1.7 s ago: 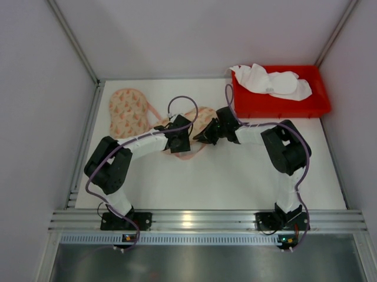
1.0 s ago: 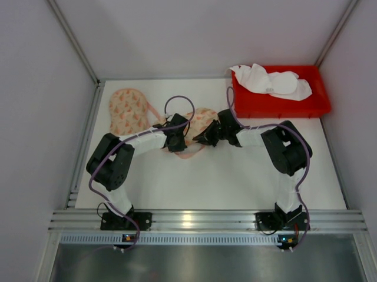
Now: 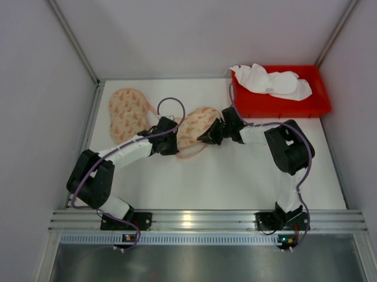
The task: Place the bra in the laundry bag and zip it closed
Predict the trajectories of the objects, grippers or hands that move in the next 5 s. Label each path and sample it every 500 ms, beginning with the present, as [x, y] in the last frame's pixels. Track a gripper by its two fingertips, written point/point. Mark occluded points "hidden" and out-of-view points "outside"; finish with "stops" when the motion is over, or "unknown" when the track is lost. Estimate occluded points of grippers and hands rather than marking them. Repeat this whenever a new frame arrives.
peach patterned laundry bag: [192, 129] [192, 129] [191, 127] [188, 126] [180, 123] [180, 125] [180, 125] [180, 125] [180, 126] [178, 128] [175, 130]
robot's left gripper: [176, 152]/[176, 152] [178, 156]/[178, 156] [187, 152]/[187, 152] [179, 154]/[179, 154] [170, 153]/[170, 153] [183, 156]/[183, 156] [191, 156]/[191, 156] [184, 160]/[184, 160] [192, 154]/[192, 154] [189, 152]/[198, 152] [170, 137]/[180, 155]
robot's right gripper: [199, 139]/[199, 140] [193, 132]/[201, 140] [190, 143]/[197, 149] [187, 149]/[187, 149] [189, 143]/[192, 144] [195, 152]/[205, 157] [194, 150]/[196, 151] [195, 146]/[201, 150] [194, 147]/[203, 156] [193, 150]/[193, 151] [192, 151]/[192, 151]

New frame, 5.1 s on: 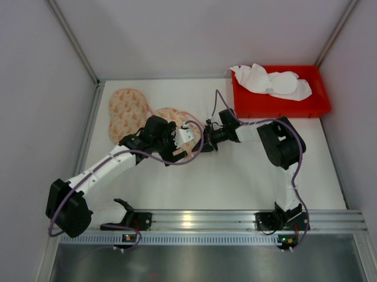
peach patterned laundry bag: [174, 130] [174, 130] [173, 130] [172, 130] [171, 131] [171, 132] [169, 133] [169, 134] [168, 136] stops
robot's left gripper: [172, 139]/[179, 158] [178, 140]/[180, 160] [177, 135]/[180, 155] [179, 135]/[183, 154] [177, 134]/[180, 154] [177, 135]/[181, 154] [179, 133]/[182, 152] [183, 138]/[185, 157] [179, 139]/[183, 156] [183, 148]/[185, 167] [188, 158]/[185, 168]
robot's right gripper: [192, 152]/[192, 152] [192, 151]/[192, 152] [191, 150]/[191, 151] [190, 152]/[190, 152] [190, 152]/[190, 153] [190, 154]/[190, 154] [189, 156]/[190, 156] stops

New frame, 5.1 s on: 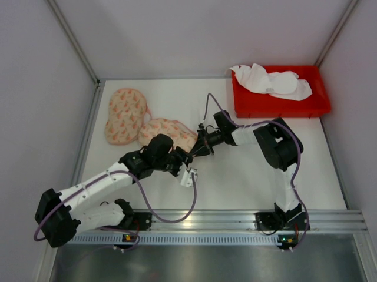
peach patterned laundry bag: [167, 137] [167, 139] [167, 140] [166, 141] [166, 143] [167, 146] [169, 147] [175, 144] [186, 141] [189, 141] [187, 126]
robot's left gripper: [192, 156]/[188, 166] [192, 160]/[188, 168] [193, 158]/[190, 163] [192, 162]/[191, 163] [187, 167]/[187, 167] [178, 177]/[178, 177] [174, 177]/[174, 177] [172, 175]/[170, 178] [170, 149]/[173, 159] [175, 135]/[185, 147] [187, 139]/[195, 149]
robot's right gripper: [188, 157]/[188, 157] [188, 157]/[188, 157] [188, 158]/[188, 158] [188, 159]/[188, 159] [188, 160]/[189, 160] [190, 161]/[190, 161] [194, 165]/[194, 165] [197, 164]/[198, 164] [204, 159]/[209, 163] [214, 149]/[227, 153] [241, 135]/[256, 138]

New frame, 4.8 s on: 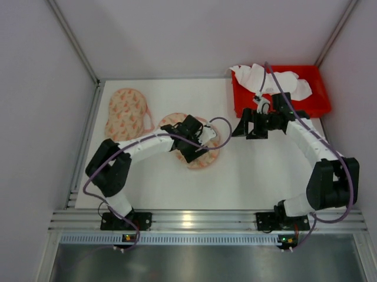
peach patterned laundry bag: [190, 140] [183, 104] [183, 91] stops
peach patterned laundry bag: [127, 116] [127, 116] [127, 116] [127, 116] [127, 116] [127, 117] [136, 126] [172, 153] [182, 149] [167, 148] [164, 152]
robot's left gripper: [186, 145]/[193, 158] [187, 110]/[198, 115] [189, 96]/[202, 99] [171, 85]/[189, 89] [134, 123]/[141, 123] [137, 127]/[142, 127] [139, 133]/[139, 133] [180, 153]/[180, 153] [156, 146]/[156, 146] [134, 157]/[134, 157] [120, 144]/[134, 136]
robot's right gripper: [232, 136]/[246, 138] [251, 131]/[266, 134] [251, 132]/[265, 136] [252, 129]/[267, 132] [253, 132]/[268, 134] [254, 135]/[270, 136] [253, 136]/[269, 137] [253, 139]/[268, 139] [244, 139]/[252, 138] [199, 139]/[203, 138] [188, 157]/[192, 155]

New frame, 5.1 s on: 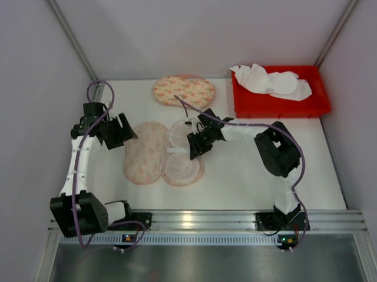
peach patterned laundry bag: [164, 153] [183, 157] [183, 159] [185, 162] stops
white bra: [272, 82] [272, 82] [272, 82] [272, 82] [272, 82] [272, 82] [272, 82] [273, 80] [276, 74] [278, 67] [257, 105]
robot's left gripper: [124, 144]/[137, 137] [161, 155]/[167, 153] [170, 150]/[174, 148] [179, 159]/[184, 157] [180, 118]/[197, 119] [173, 106]/[191, 107] [169, 112]/[186, 111] [162, 114]/[178, 111] [161, 117]/[177, 115] [159, 120]/[176, 119] [182, 116]/[193, 121]
robot's right gripper: [192, 158]/[195, 156] [220, 161]/[226, 158] [206, 150]/[214, 147] [215, 165]/[223, 162] [231, 94]/[249, 88] [241, 75]/[256, 75] [244, 72]/[255, 75] [248, 79]/[248, 79] [271, 54]/[271, 54] [286, 48]/[286, 48] [264, 94]/[264, 94]

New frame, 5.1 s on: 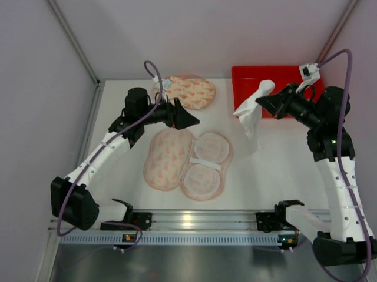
white bra: [253, 112] [227, 110] [221, 112] [212, 115] [204, 124] [203, 137] [204, 139] [204, 145] [199, 157] [194, 166] [198, 169]
robot's left gripper: [189, 117]/[198, 120] [213, 113]/[218, 102] [216, 99]/[216, 98] [212, 84]/[212, 84] [206, 105]/[206, 105] [207, 117]/[207, 117] [202, 102]/[204, 110] [162, 92]/[175, 96] [159, 117]/[172, 119] [158, 120]/[171, 123] [159, 123]/[172, 125]
robot's right gripper: [258, 98]/[258, 98] [232, 101]/[232, 101] [225, 106]/[225, 106] [222, 113]/[239, 103] [221, 112]/[234, 86] [201, 127]/[205, 100] [200, 120]/[200, 120] [204, 122]/[204, 122] [198, 141]/[198, 141] [189, 152]/[189, 152] [191, 151]/[191, 151]

